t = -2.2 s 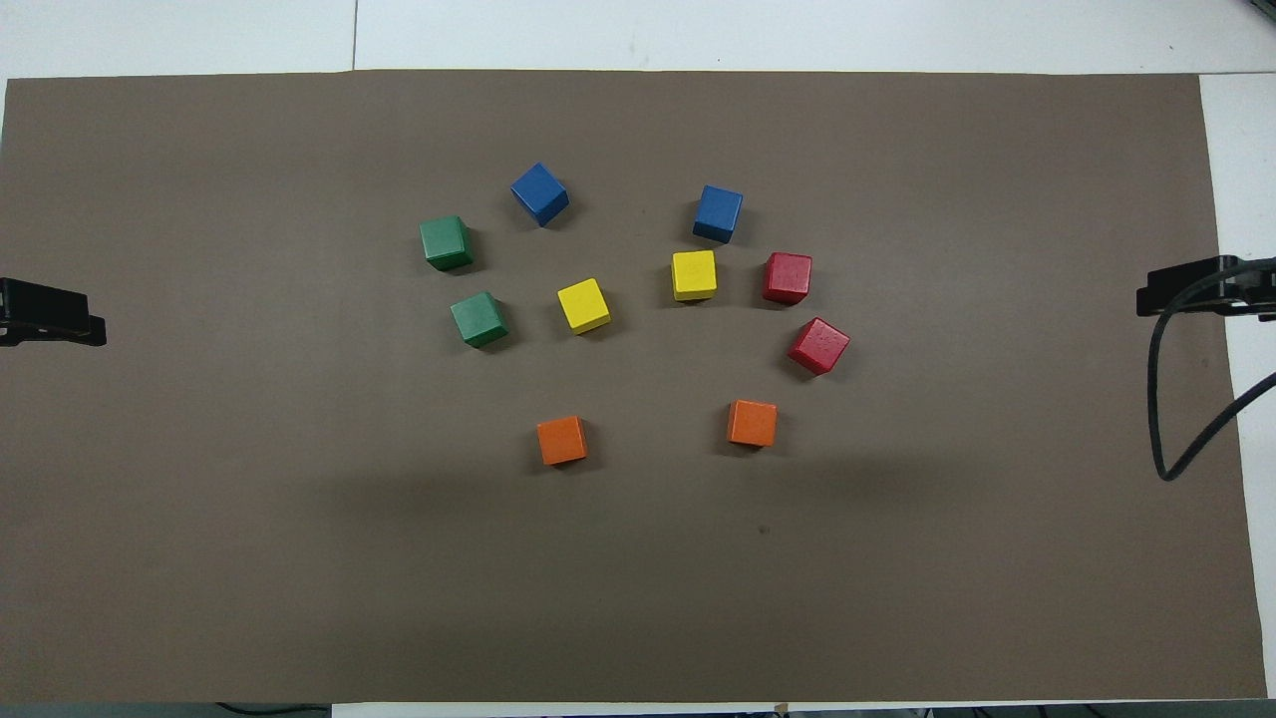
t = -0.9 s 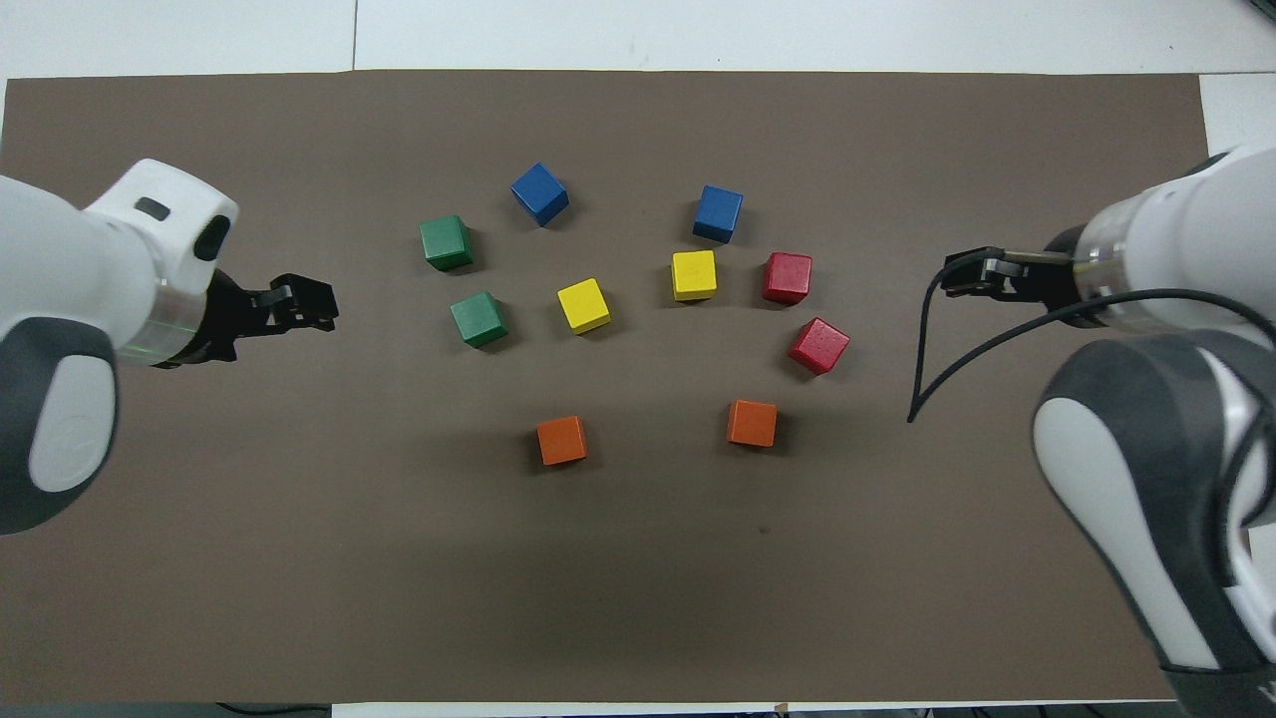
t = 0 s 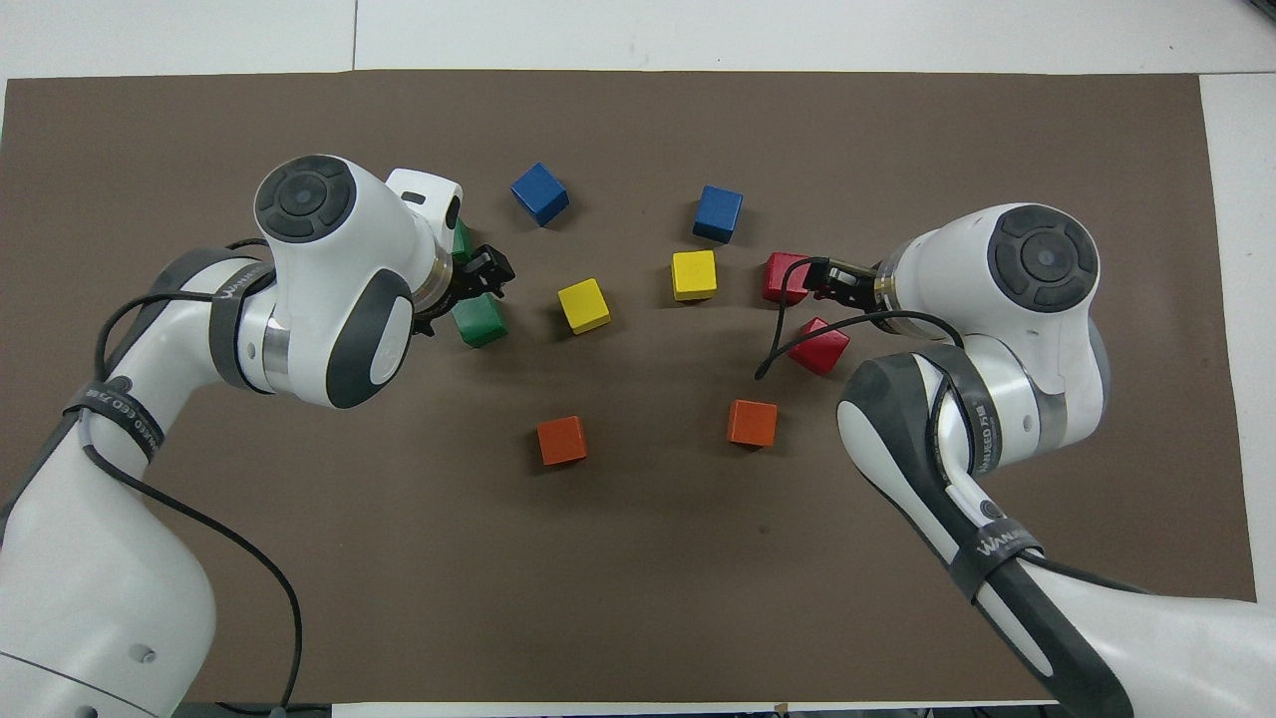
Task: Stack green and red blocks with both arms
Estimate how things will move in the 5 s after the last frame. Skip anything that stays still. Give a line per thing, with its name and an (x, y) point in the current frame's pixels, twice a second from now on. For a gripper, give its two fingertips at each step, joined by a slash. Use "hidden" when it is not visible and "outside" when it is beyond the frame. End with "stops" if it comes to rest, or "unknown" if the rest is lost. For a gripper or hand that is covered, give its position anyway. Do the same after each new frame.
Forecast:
green block: (478, 319) (478, 319) (478, 319) (468, 315) (247, 298) (176, 324) stops
red block: (817, 345) (817, 345) (817, 345) (817, 345) (817, 345) (822, 344) (871, 331) (1005, 296) (1018, 310) (1029, 321) (1029, 321)
robot's left gripper: (493, 287)/(430, 323) (501, 285)/(440, 321) (507, 300)/(459, 328) (492, 302)/(457, 321) (283, 290)/(241, 302) (195, 323)/(154, 330) (190, 328)/(150, 336) (196, 336)/(155, 339) (196, 336)/(155, 339) (198, 326)/(127, 330) (220, 254)/(142, 263)
robot's right gripper: (891, 319)/(821, 291) (868, 334)/(801, 301) (851, 347)/(786, 314) (853, 357)/(789, 326) (858, 359)/(796, 328) (854, 364)/(794, 335) (887, 331)/(848, 320) (1038, 287)/(995, 291) (1057, 303)/(1016, 309) (1049, 312)/(1009, 317) (1051, 312)/(1006, 317)

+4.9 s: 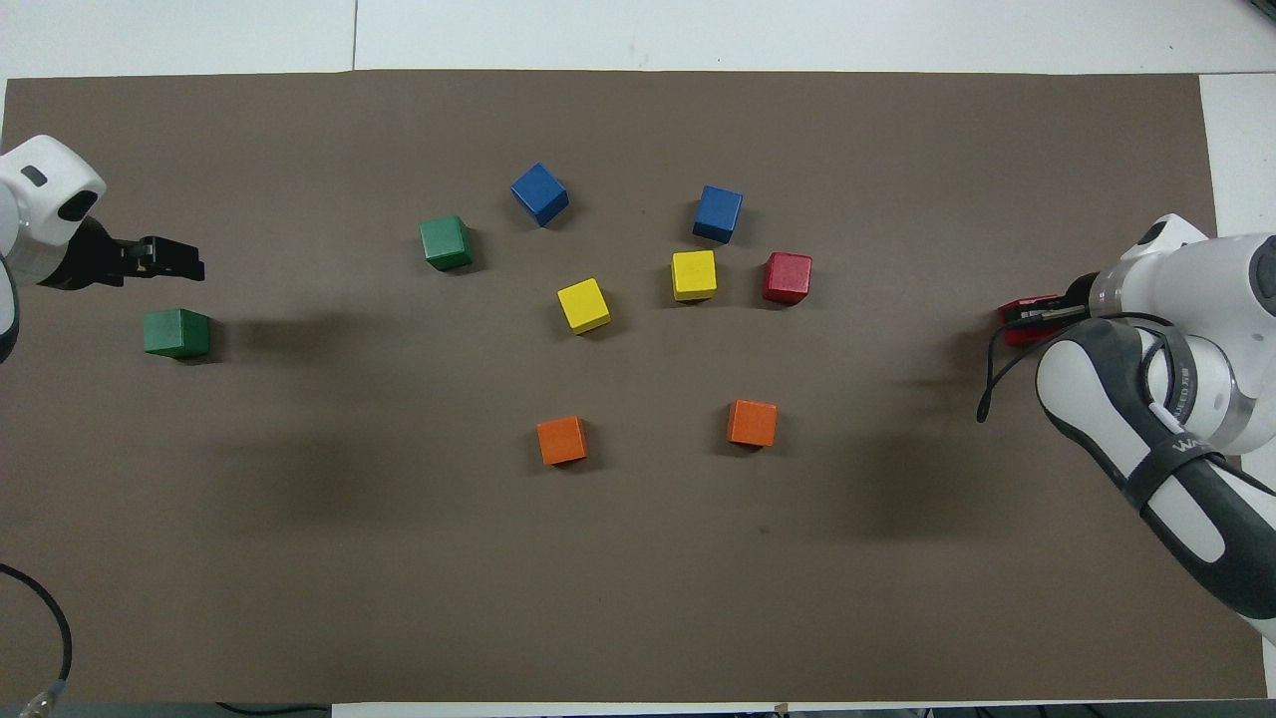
green block: (447, 243) (447, 243) (447, 243) (447, 243) (446, 244) (438, 245) (375, 236) (211, 259) (132, 314) stops
red block: (786, 277) (786, 277) (786, 277) (786, 277) (786, 277) (786, 277) (786, 277) (786, 277) (786, 277) (805, 266) (929, 249)
robot's left gripper: (194, 268)/(118, 275) (361, 226)/(284, 239) (456, 215)/(386, 233) (465, 210)/(397, 227) (472, 218)/(406, 233) (462, 232)/(424, 240) (403, 213)/(363, 224) (219, 256)/(173, 259) (171, 309)/(129, 308) stops
robot's right gripper: (1049, 312)/(1009, 317) (1073, 301)/(1003, 309) (1060, 242)/(976, 235) (904, 249)/(824, 231) (860, 243)/(786, 224) (829, 262)/(757, 250) (832, 272)/(761, 263) (826, 276)/(756, 265) (821, 277)/(753, 267) (808, 279)/(763, 273) (961, 225)/(915, 226)

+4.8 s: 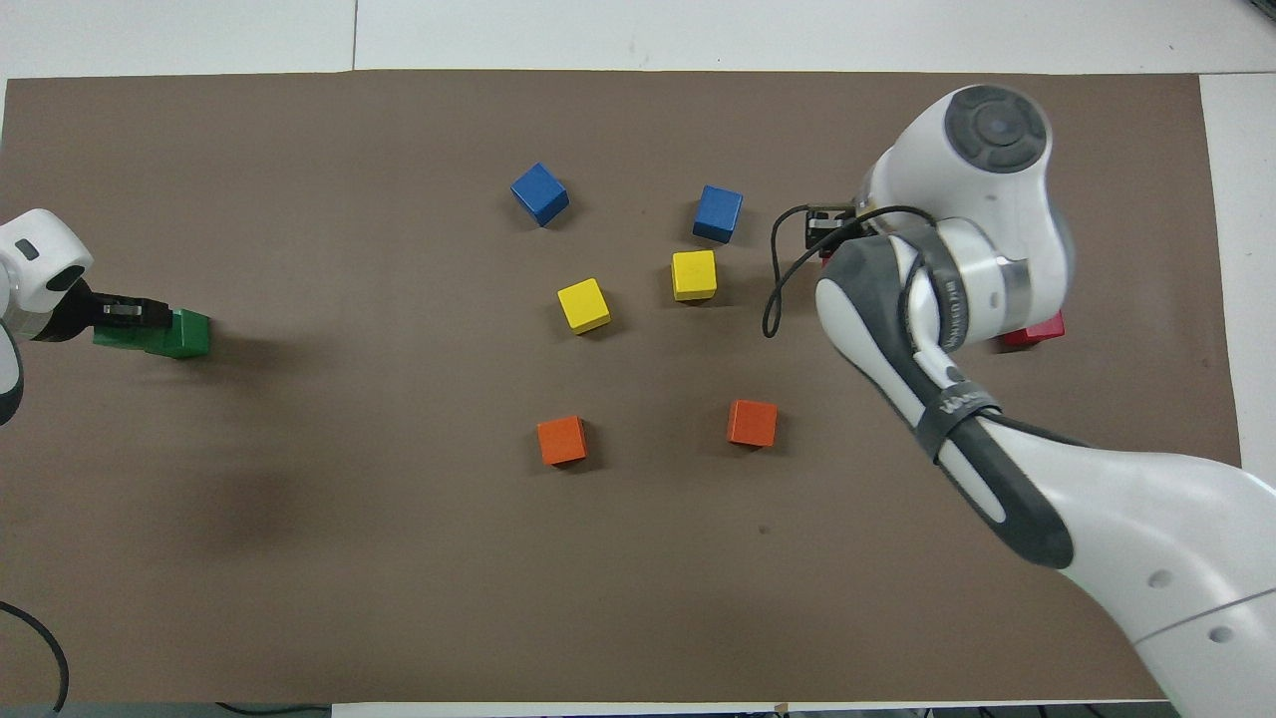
red block: (843, 243) (1091, 259) (1122, 289) (1079, 297) (1061, 305) stops
robot's left gripper: (160, 316)/(118, 315) (175, 315)/(134, 314) (177, 314)/(132, 313) (185, 313)/(113, 311) (140, 280)/(61, 281) (100, 282)/(11, 292) (77, 323)/outside (72, 333)/outside (99, 335)/outside stops
robot's right gripper: (868, 250)/(826, 247) (1111, 253)/(1060, 258) (1138, 285)/(1092, 294) (1092, 289)/(1048, 298) (1074, 297)/(1032, 305) (1078, 296)/(1036, 303) (1076, 301)/(1034, 306) (1073, 306)/(1031, 310) (1069, 307)/(1028, 311) (1069, 307)/(1028, 311) (1088, 306)/(1018, 313)

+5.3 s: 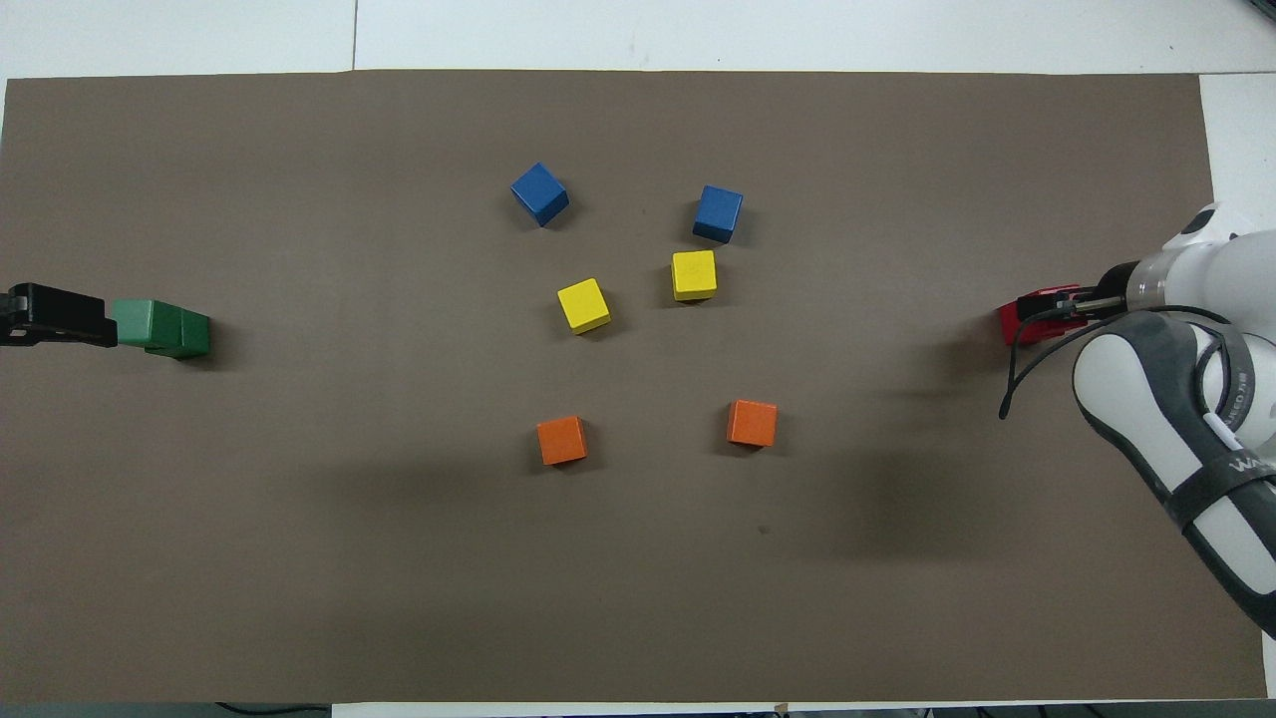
robot's right gripper: (1093, 301)/(1021, 308) (1158, 270)/(1074, 277) (1166, 293)/(1073, 301) (1202, 297)/(1098, 304) (1225, 301)/(1118, 308) (1256, 302)/(1148, 306) (1266, 300)/(1157, 303) outside/(1177, 306) outside/(1169, 314) outside/(1165, 317) (1264, 315)/(1152, 318)

